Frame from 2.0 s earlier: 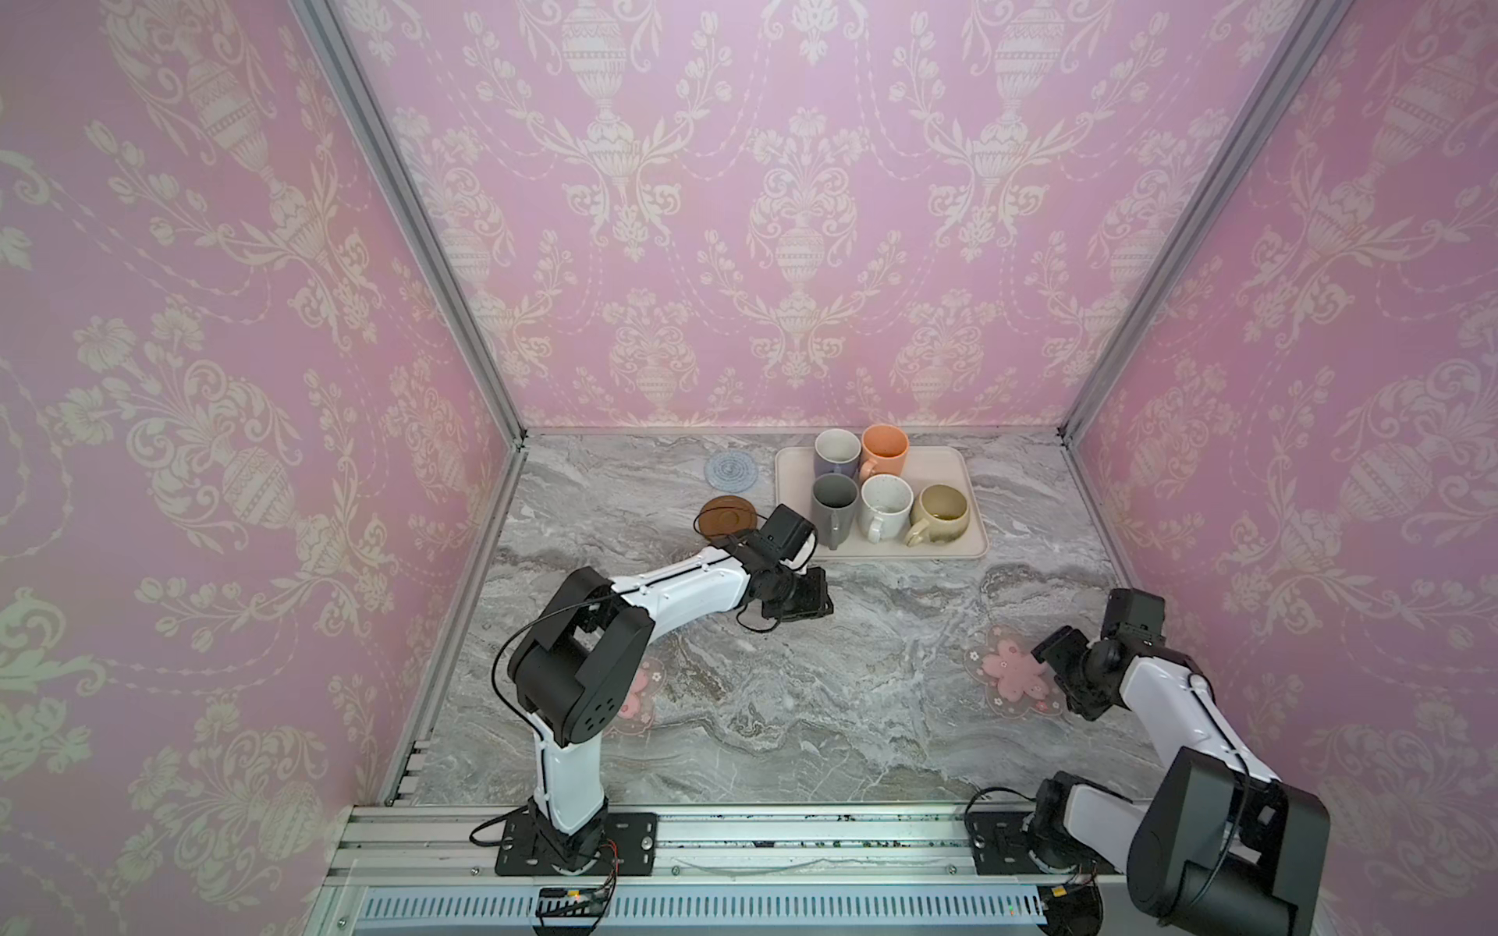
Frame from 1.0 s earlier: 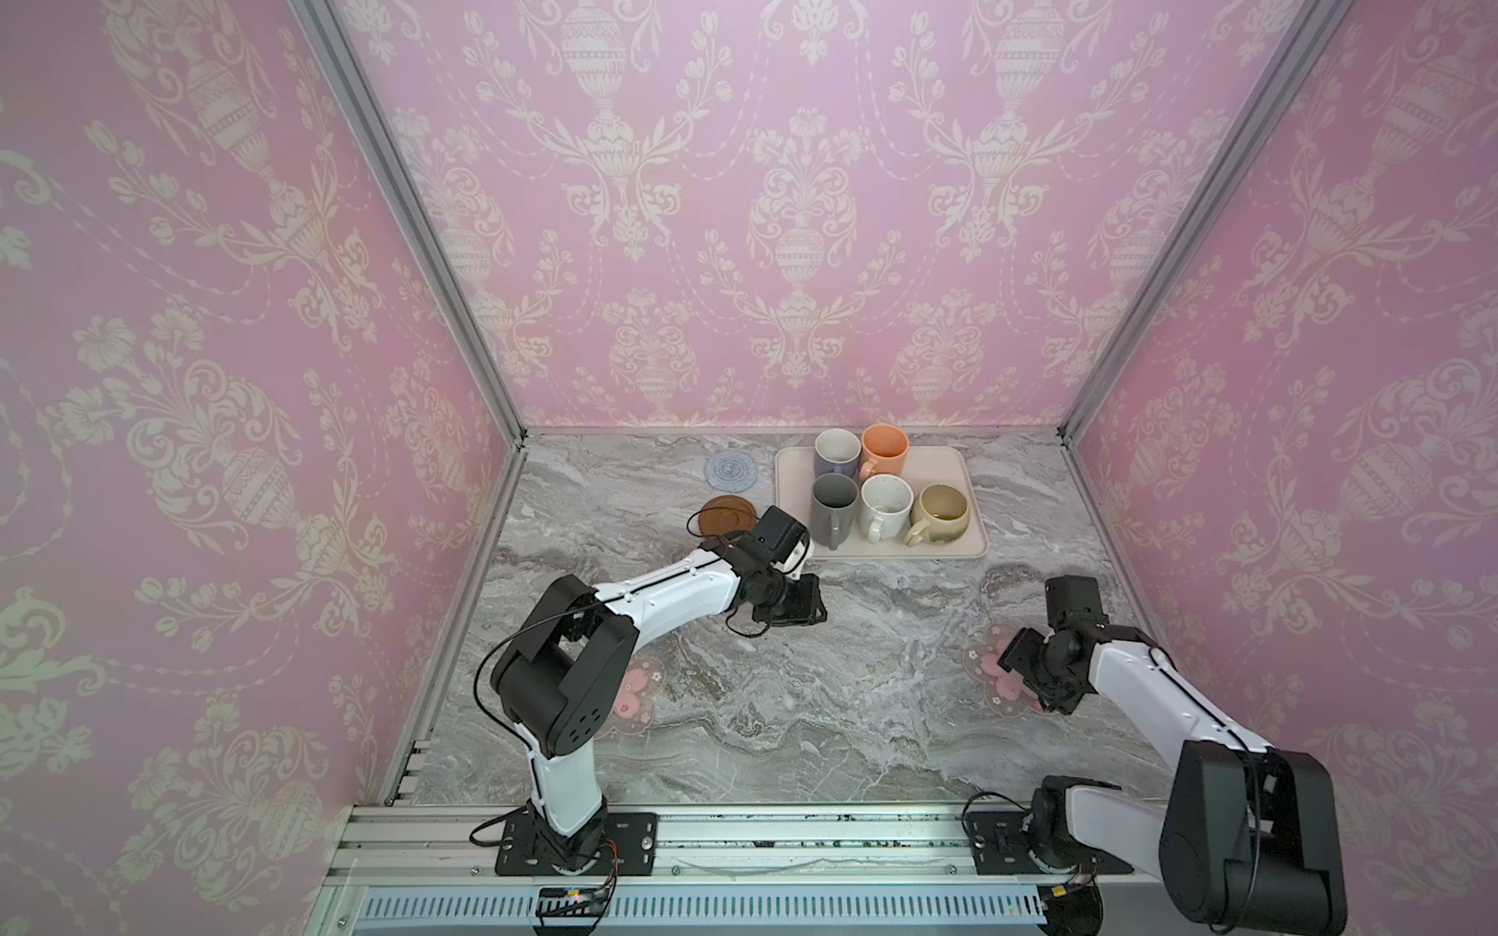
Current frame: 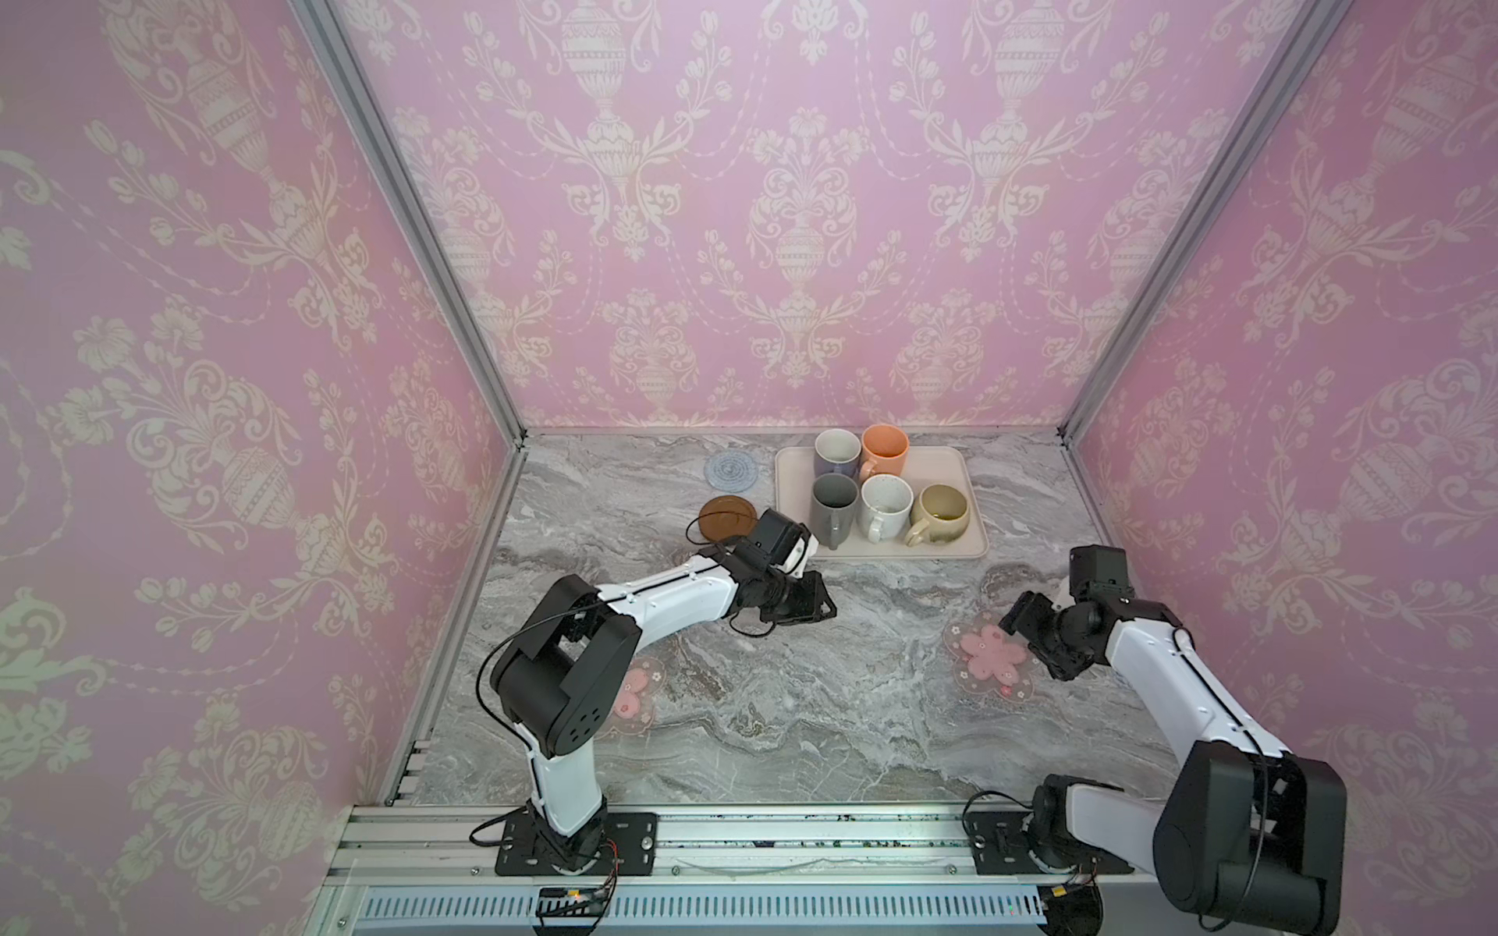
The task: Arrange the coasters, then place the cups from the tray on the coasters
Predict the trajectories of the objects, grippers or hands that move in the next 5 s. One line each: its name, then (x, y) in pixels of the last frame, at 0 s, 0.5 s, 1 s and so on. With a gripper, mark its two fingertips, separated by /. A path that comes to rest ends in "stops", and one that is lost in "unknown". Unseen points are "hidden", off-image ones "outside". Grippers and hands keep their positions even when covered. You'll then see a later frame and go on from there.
pink flower coaster: (992, 655) (992, 655) (960, 636) (939, 632) (925, 627) (916, 629) (898, 634) (871, 634) (857, 622) stops
robot's left gripper: (821, 615)/(835, 613) (833, 618)/(846, 616) (844, 631)/(857, 628) (862, 640)/(875, 637) (875, 638)/(887, 635) (882, 642)/(894, 639) (865, 658)/(877, 656) (833, 681)/(846, 680) (797, 634)/(814, 634) (801, 618)/(818, 619) (821, 624)/(838, 626)
robot's right gripper: (1001, 623)/(1036, 653) (999, 651)/(1034, 681) (968, 628)/(1000, 652) (943, 630)/(976, 650) (927, 633)/(962, 650) (921, 634)/(955, 650) (898, 644)/(934, 656) (856, 655)/(890, 662) (858, 657)/(893, 665) (857, 649)/(891, 659) (857, 643)/(890, 655)

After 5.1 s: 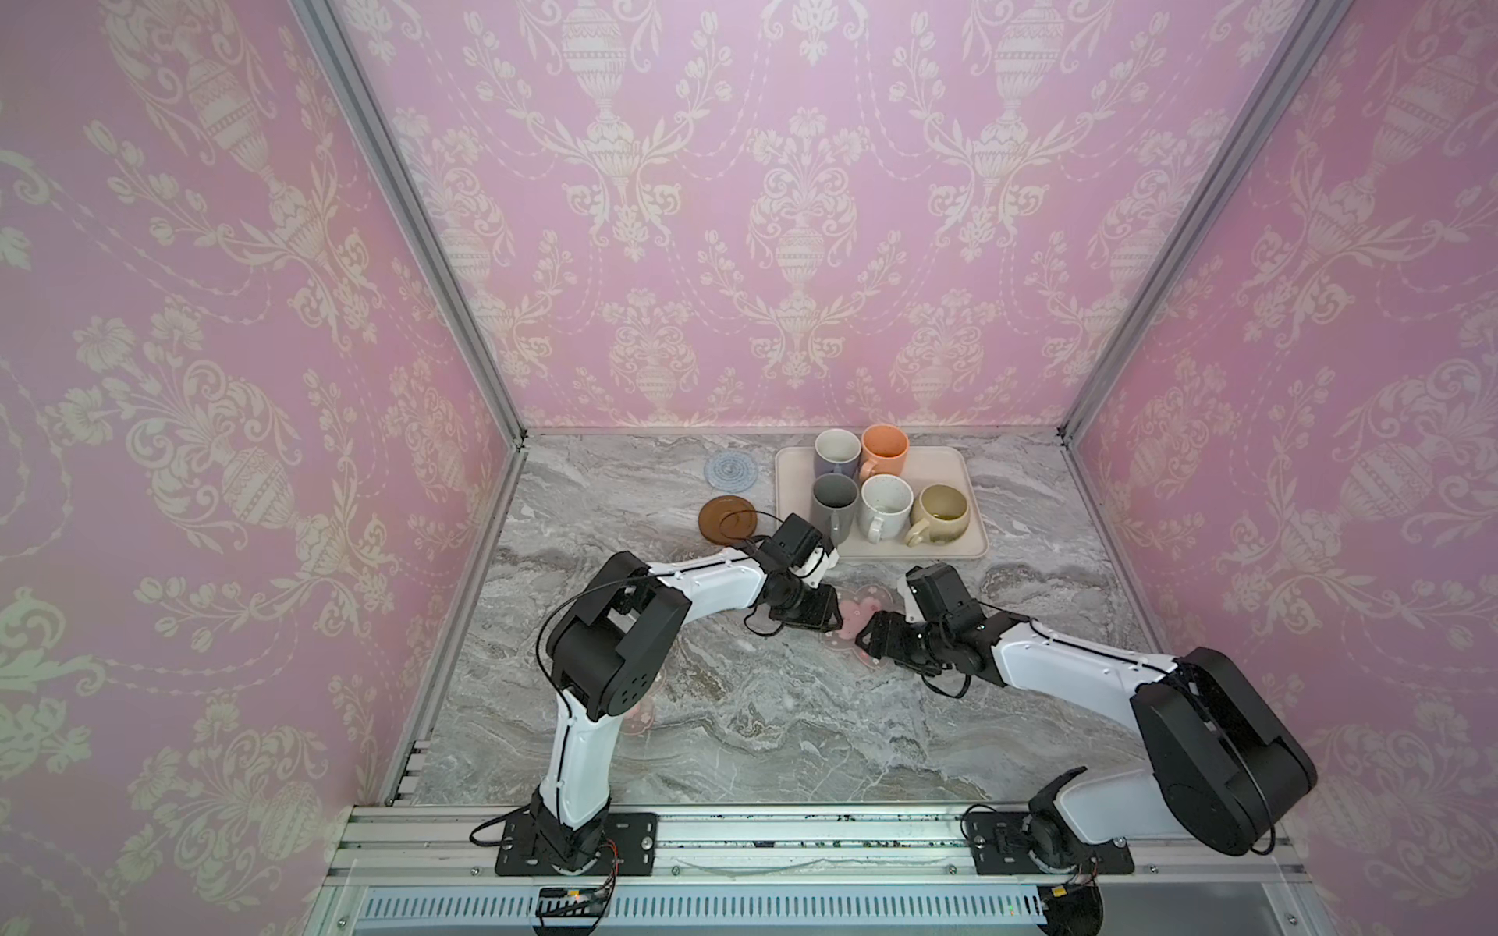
pink flower coaster: (857, 625) (845, 631) (825, 638) (822, 639) (822, 637) (814, 638) (807, 639) (796, 648) (801, 641) (807, 634) (815, 626)
robot's left gripper: (824, 625)/(840, 628) (812, 651)/(829, 652) (786, 665)/(803, 666) (779, 639)/(798, 641) (784, 640)/(803, 641) (781, 656)/(799, 657) (772, 661)/(791, 662) (757, 664)/(777, 664) (761, 660)/(780, 659) (770, 629)/(789, 627) (777, 621)/(796, 617)
robot's right gripper: (858, 642)/(891, 654) (857, 643)/(889, 654) (829, 655)/(861, 661) (840, 658)/(874, 664) (829, 646)/(863, 652) (818, 656)/(852, 659) (808, 663)/(843, 665) (801, 671)/(835, 672) (799, 666)/(834, 669) (804, 658)/(836, 665) (820, 622)/(852, 631)

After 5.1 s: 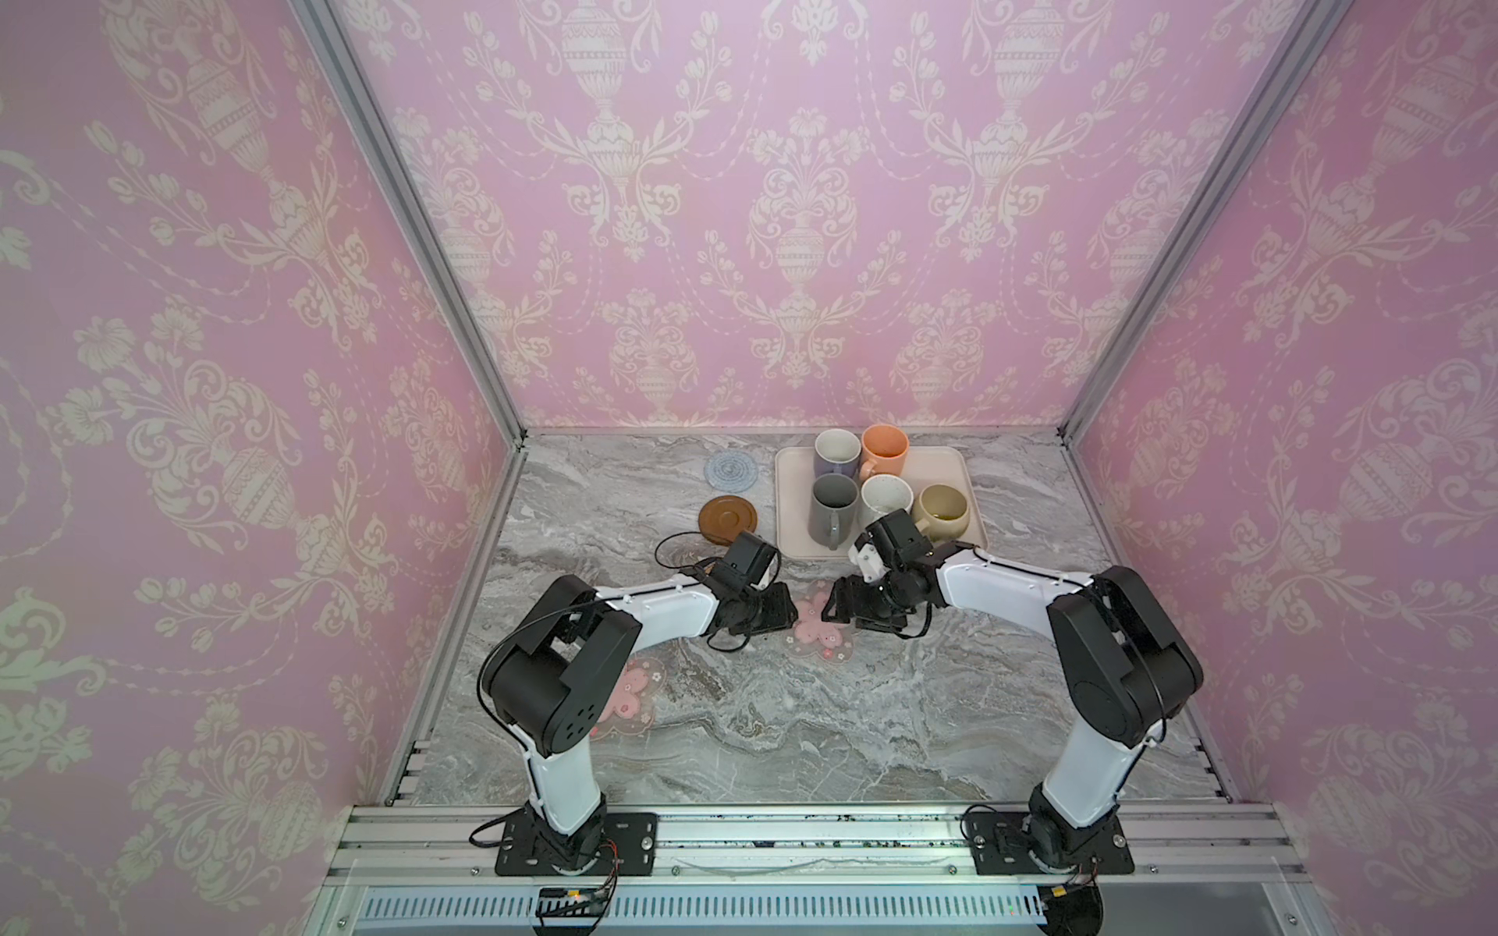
robot's left gripper: (777, 620)/(796, 616) (782, 615)/(800, 609) (779, 614)/(798, 607) (778, 616)/(796, 609) (779, 616)/(797, 608) (772, 620)/(790, 612) (704, 601)/(725, 593) (612, 671)/(637, 652) (577, 700)/(599, 669) stops
robot's right gripper: (824, 617)/(857, 624) (828, 606)/(861, 611) (844, 596)/(877, 601) (851, 638)/(886, 643) (825, 618)/(858, 623) (824, 613)/(857, 618) (843, 607)/(878, 612) (740, 642)/(774, 635) (684, 676)/(717, 664) (651, 691)/(683, 678) (639, 696)/(672, 684)

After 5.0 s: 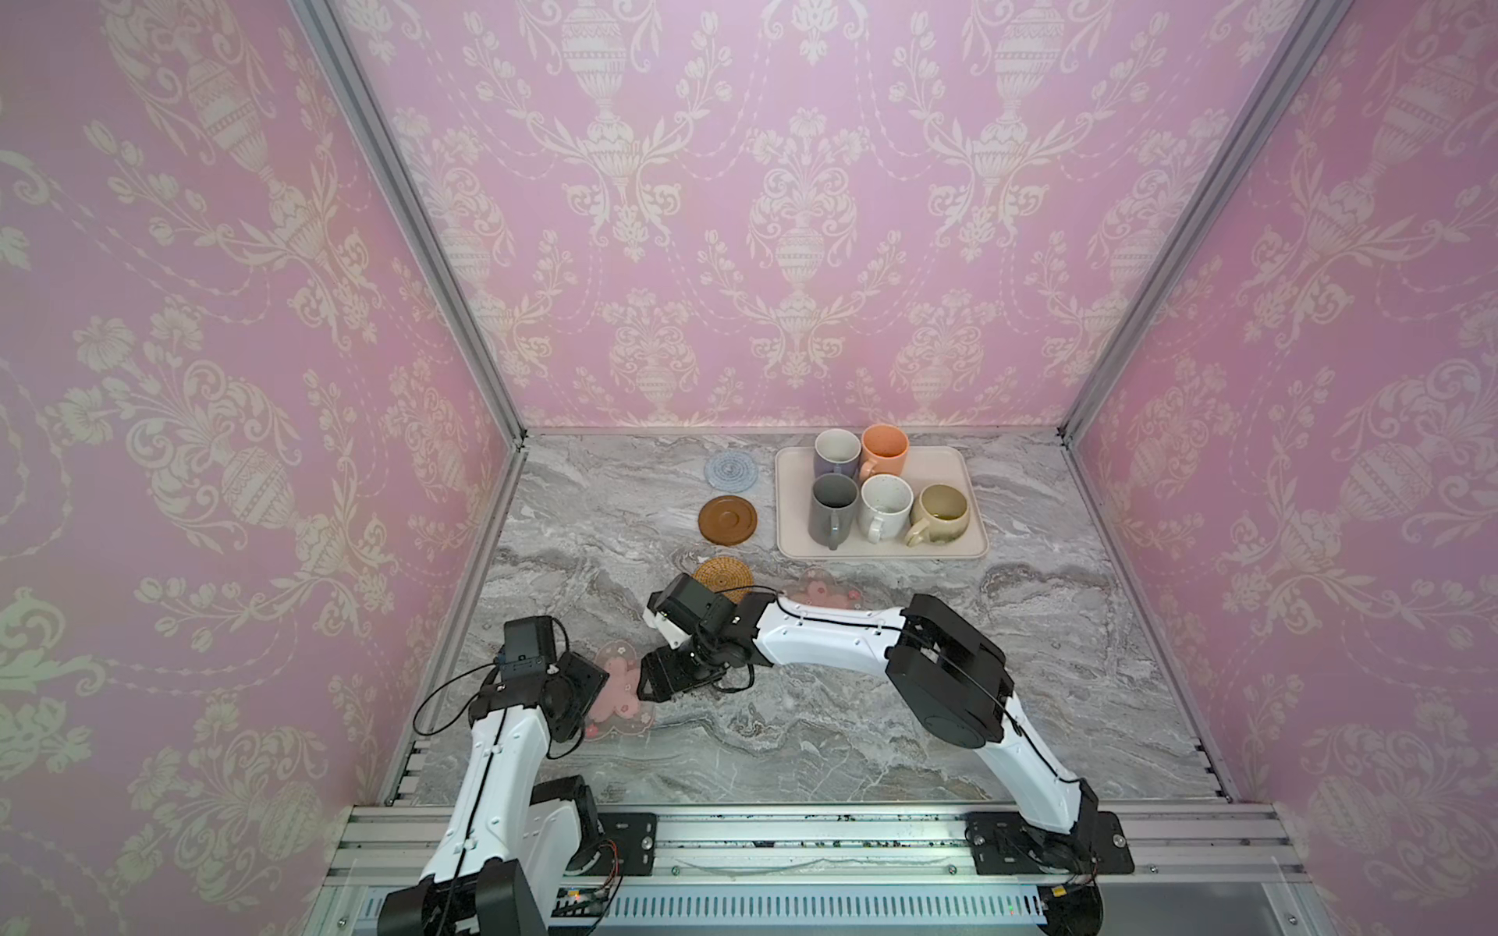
pink flower coaster: (618, 690) (618, 690) (618, 690) (618, 690) (612, 690) (611, 690) (617, 682) (625, 658) (620, 632) (618, 604) (620, 593)
robot's left gripper: (582, 708)/(600, 677) (591, 697)/(608, 667) (602, 694)/(619, 665) (617, 689)/(632, 660) (578, 688)/(599, 656) (564, 716)/(592, 677) (582, 707)/(606, 670) (593, 685)/(615, 649) (586, 652)/(607, 618) (582, 621)/(602, 589) (584, 608)/(604, 577)
robot's right gripper: (639, 696)/(672, 684) (636, 700)/(670, 689) (628, 696)/(663, 690) (631, 689)/(665, 687) (631, 687)/(664, 684) (629, 686)/(662, 683) (628, 683)/(661, 680) (633, 658)/(666, 657) (624, 638)/(657, 639) (619, 612)/(651, 615) (624, 594)/(655, 599)

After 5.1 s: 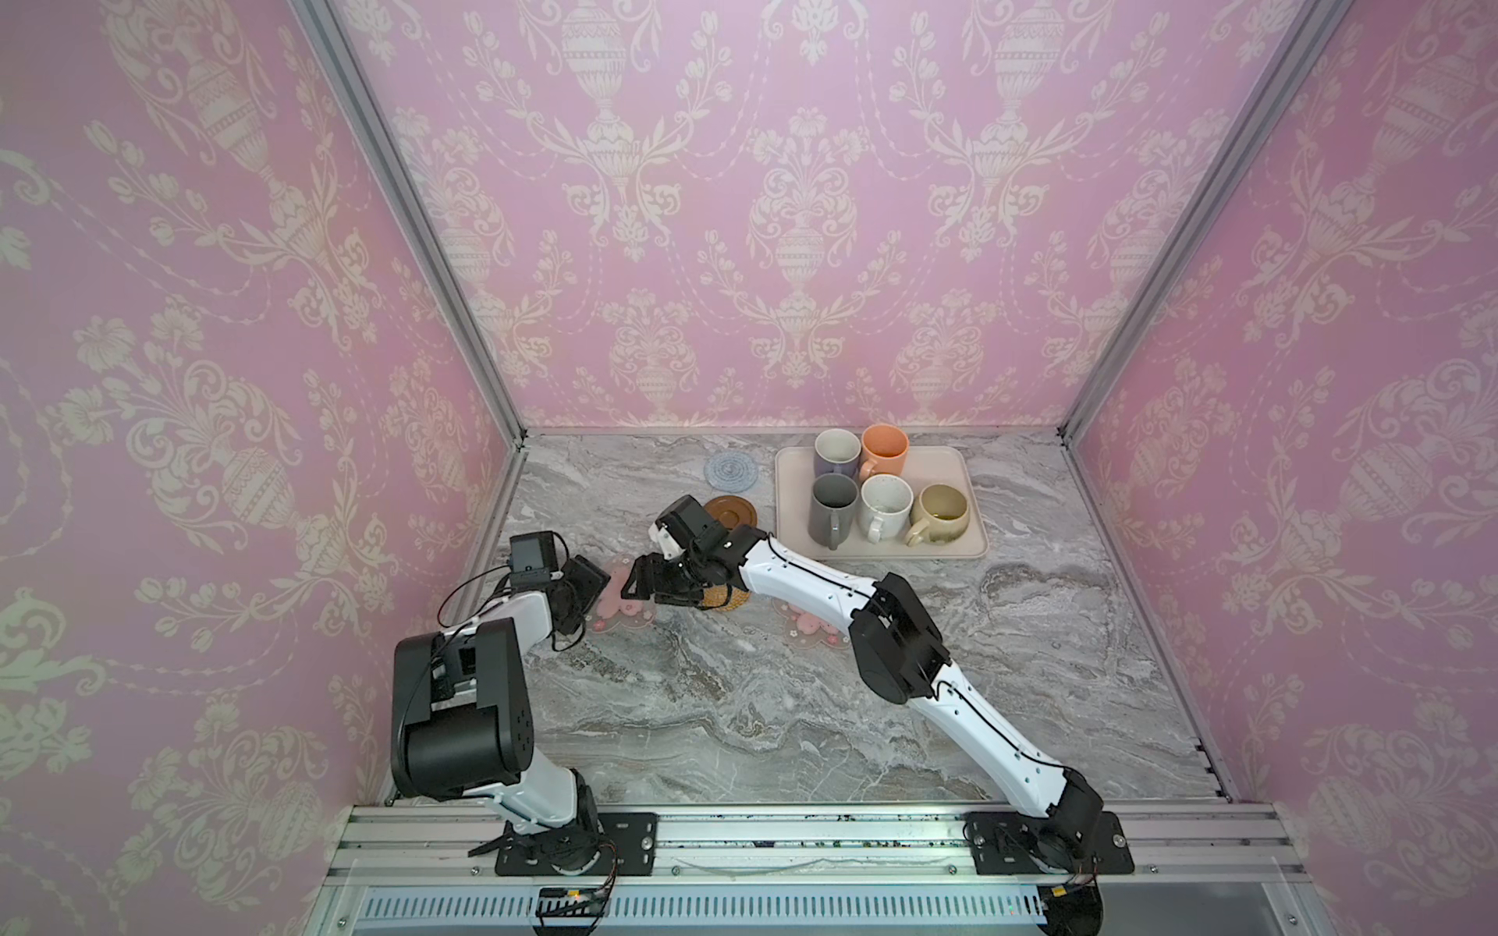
round woven tan coaster: (721, 583) (721, 583) (722, 583) (728, 583) (725, 586) (711, 606) stops
robot's left gripper: (584, 606)/(604, 576) (583, 618)/(604, 587) (594, 588)/(622, 565) (648, 591)/(669, 575) (653, 583)/(671, 568) (648, 580)/(668, 564) (627, 540)/(648, 528) (639, 549)/(656, 539) (641, 555)/(659, 545) (638, 573)/(656, 562) (639, 568)/(660, 556)
robot's right gripper: (624, 594)/(655, 599) (637, 587)/(669, 591) (685, 590)/(719, 591) (707, 576)/(733, 577) (719, 581)/(731, 582) (698, 607)/(711, 607) (694, 613)/(718, 613) (689, 588)/(713, 588) (702, 600)/(727, 600) (749, 558)/(775, 560) (780, 566)/(809, 569)

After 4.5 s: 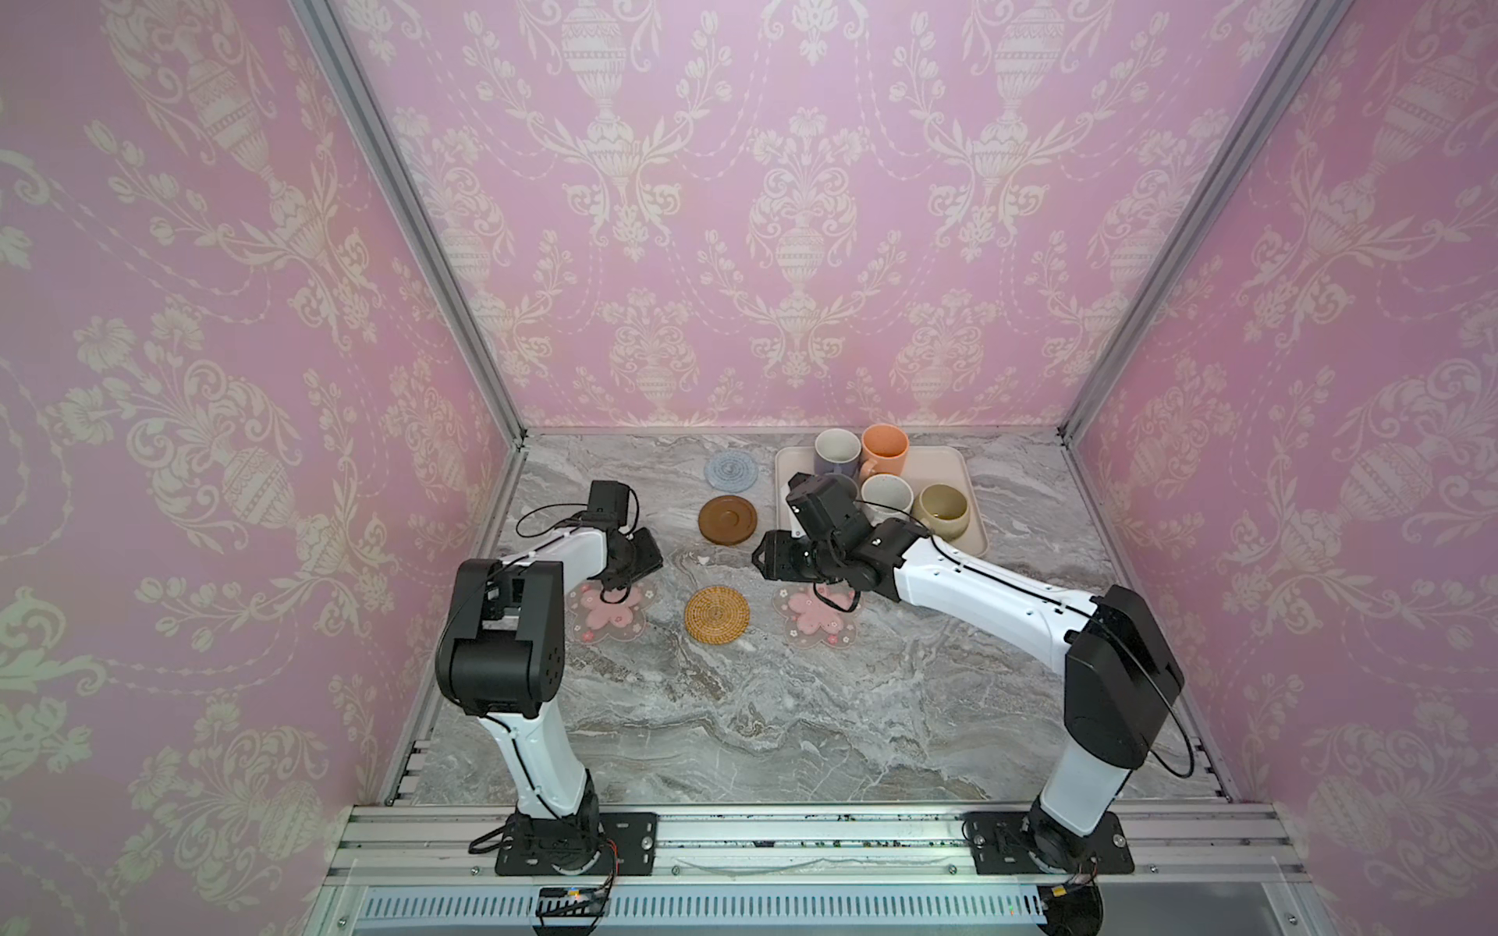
robot's left gripper: (638, 573)/(656, 562) (638, 563)/(659, 551) (647, 545)/(663, 537) (721, 522)/(725, 520) (728, 524)/(731, 522) (718, 532)/(721, 531) (716, 533)/(725, 529) (688, 485)/(706, 479) (650, 575)/(674, 568) (661, 573)/(684, 566) (674, 561)/(696, 555)
robot's right gripper: (752, 559)/(778, 561) (784, 565)/(813, 568) (845, 573)/(877, 576) (872, 569)/(905, 573) (882, 568)/(915, 573) (879, 570)/(912, 575) (883, 572)/(916, 578) (898, 571)/(935, 577) (929, 537)/(971, 544) (922, 549)/(959, 555) (908, 528)/(938, 534)

